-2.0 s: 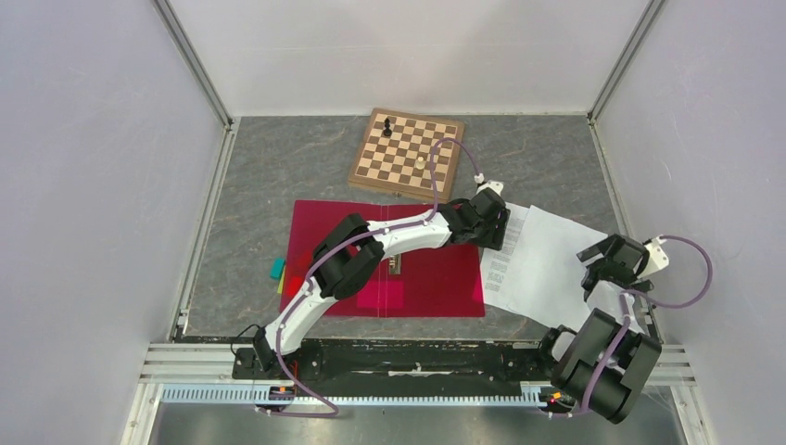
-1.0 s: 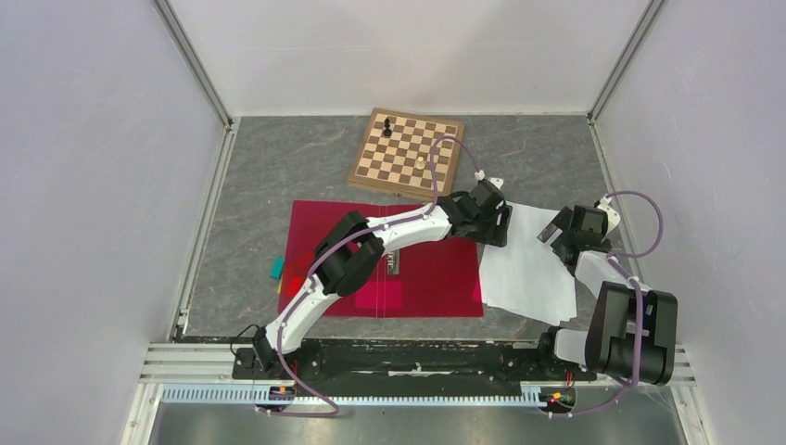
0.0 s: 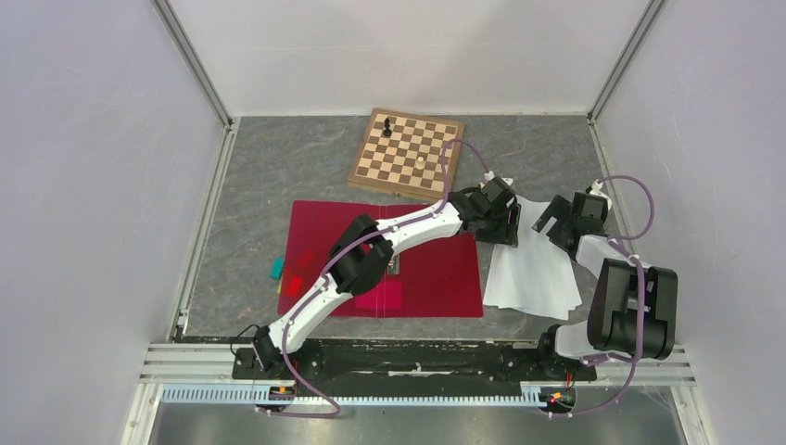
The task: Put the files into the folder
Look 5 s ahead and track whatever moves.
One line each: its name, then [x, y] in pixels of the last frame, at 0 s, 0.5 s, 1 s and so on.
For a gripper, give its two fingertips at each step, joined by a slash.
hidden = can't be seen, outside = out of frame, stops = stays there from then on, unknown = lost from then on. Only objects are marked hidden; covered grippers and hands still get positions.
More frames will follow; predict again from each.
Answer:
stack of white papers: [532, 258] [532, 257] [517, 254] [470, 230] [448, 188] [447, 197] [450, 243] [457, 269] [462, 271] [460, 262] [454, 253]
robot's left gripper: [497, 243]/[517, 246] [502, 250]/[520, 251] [501, 250]/[502, 250] [460, 221]/[460, 221] [434, 188]/[434, 188] [428, 191]/[428, 191] [408, 202]/[423, 206] [427, 240]/[427, 240] [436, 258]/[436, 258] [429, 252]/[434, 252] [379, 240]/[379, 240]
robot's right gripper: [538, 226]/[566, 244] [529, 219]/[556, 236] [511, 219]/[539, 234] [489, 208]/[510, 213] [467, 184]/[474, 167] [460, 191]/[458, 178] [454, 190]/[454, 190] [476, 258]/[476, 258] [477, 254]/[477, 254] [474, 248]/[474, 248] [468, 241]/[469, 241]

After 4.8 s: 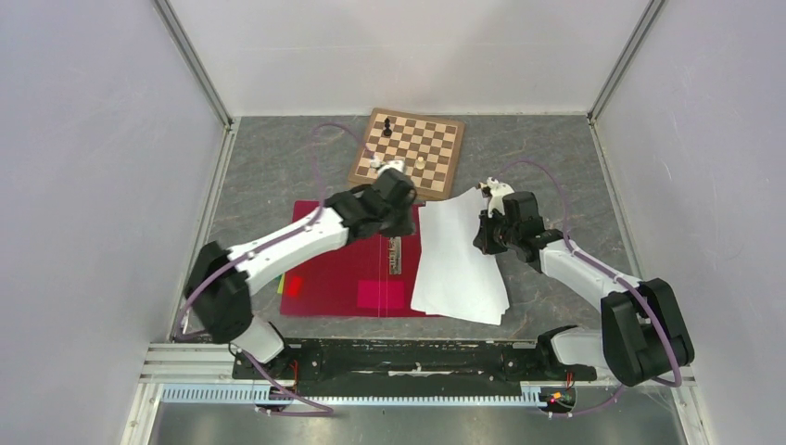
stack of white papers: [459, 257] [448, 248] [440, 252] [438, 257] [443, 257] stops
robot's left gripper: [406, 228]/[414, 228] [380, 256]/[380, 256] [388, 254]/[388, 254] [391, 254]/[391, 254] [395, 257]/[395, 257] [395, 256]/[395, 256] [387, 260]/[395, 257] [395, 277]/[397, 277] [399, 287]/[400, 287] stops
robot's right gripper: [474, 242]/[474, 242] [464, 233]/[464, 233] [456, 236]/[456, 236] [455, 242]/[455, 242] [454, 243]/[454, 243] [451, 246]/[478, 241] [466, 244]/[497, 241] [463, 269]/[493, 266] [456, 276]/[487, 271] [456, 281]/[487, 274] [457, 283]/[489, 276]

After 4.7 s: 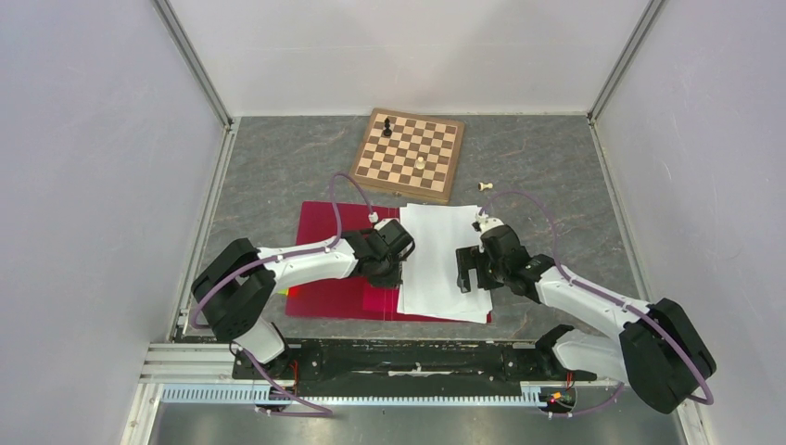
robot's left gripper: [393, 285]/[396, 285] [395, 287]/[395, 287] [397, 287]/[397, 287] [393, 276]/[393, 276] [391, 225]/[391, 225] stops
robot's right gripper: [458, 282]/[489, 276] [456, 287]/[487, 281] [452, 292]/[484, 284] [466, 270]/[499, 268] [468, 230]/[498, 235] [459, 219]/[487, 225] [454, 219]/[483, 223] [456, 226]/[485, 229] stops

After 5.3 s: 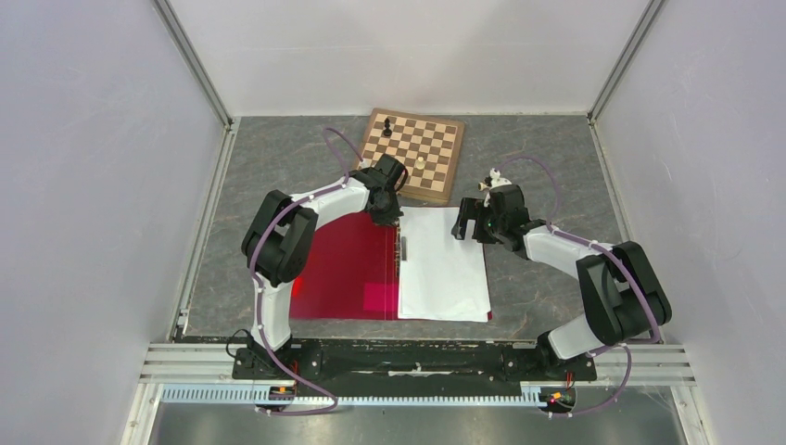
robot's left gripper: [395, 224]/[396, 224] [395, 224]/[396, 224] [395, 224]/[396, 224] [394, 224]/[396, 223] [391, 221]/[397, 219] [389, 266]/[394, 265] [397, 282]/[399, 282] [397, 282]/[399, 282] [395, 281]/[397, 281] [369, 249]/[372, 248] [354, 248]/[357, 247]
robot's right gripper: [453, 231]/[482, 233] [451, 233]/[480, 235] [447, 233]/[476, 235] [449, 233]/[478, 235] [452, 236]/[483, 238] [458, 262]/[487, 261] [462, 278]/[487, 276] [460, 287]/[485, 285] [464, 287]/[492, 285] [429, 257]/[452, 252] [400, 250]/[413, 246]

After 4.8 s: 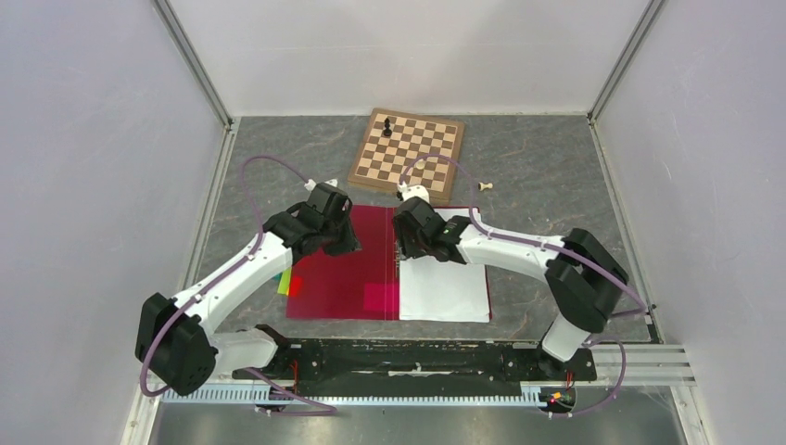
stack of white papers: [443, 264] [443, 264] [443, 264] [449, 263] [456, 262] [462, 261] [466, 263] stops
red folder: [389, 263] [389, 263] [389, 263] [396, 264] [403, 266] [409, 267] stops
robot's left gripper: [356, 246]/[360, 246] [351, 248]/[354, 247] [351, 249]/[354, 248] [353, 251]/[356, 251] [364, 261]/[364, 261] [371, 282]/[371, 282] [372, 281]/[372, 281] [376, 274]/[376, 274] [373, 256]/[376, 255] [349, 259]/[356, 256] [349, 282]/[353, 280]
robot's right gripper: [402, 248]/[417, 243] [400, 246]/[409, 243] [403, 247]/[408, 246] [407, 246]/[410, 246] [418, 248]/[421, 248] [421, 254]/[423, 254] [425, 260]/[428, 259] [424, 256]/[430, 254] [422, 247]/[431, 243] [406, 245]/[409, 243] [411, 248]/[414, 245]

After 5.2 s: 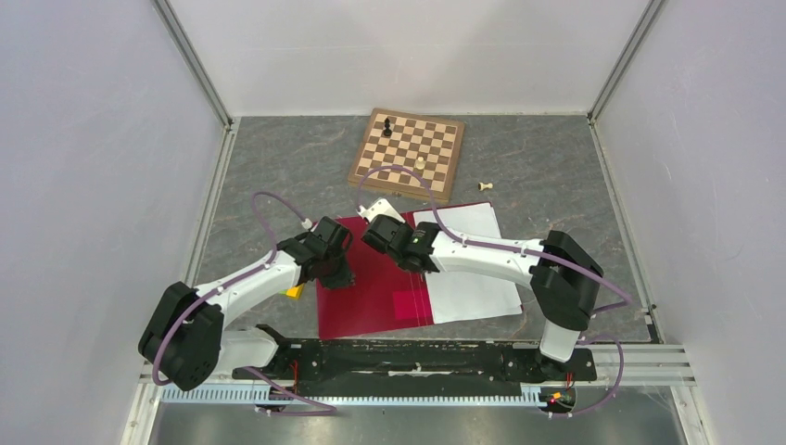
stack of white papers: [468, 263] [468, 263] [468, 263] [468, 263] [468, 262] [471, 259] [474, 257] [470, 252] [466, 248] stops
white chess piece: [485, 186] [485, 186] [485, 186] [485, 186] [485, 186] [485, 186] [485, 185] [485, 183] [485, 180] [490, 174] [496, 170]
robot's left gripper: [349, 282]/[353, 281] [349, 283]/[352, 282] [349, 286]/[351, 286] [350, 285]/[350, 285] [350, 285]/[350, 285] [352, 284]/[352, 284] [355, 282]/[355, 282] [357, 281]/[357, 281] [361, 281]/[361, 281] stops
robot's right gripper: [411, 249]/[413, 247] [410, 250]/[412, 249] [416, 255]/[417, 254] [424, 264]/[424, 264] [425, 268]/[425, 268] [430, 270]/[430, 270] [432, 270]/[432, 269] [432, 271]/[432, 271] [430, 268]/[430, 268] stops

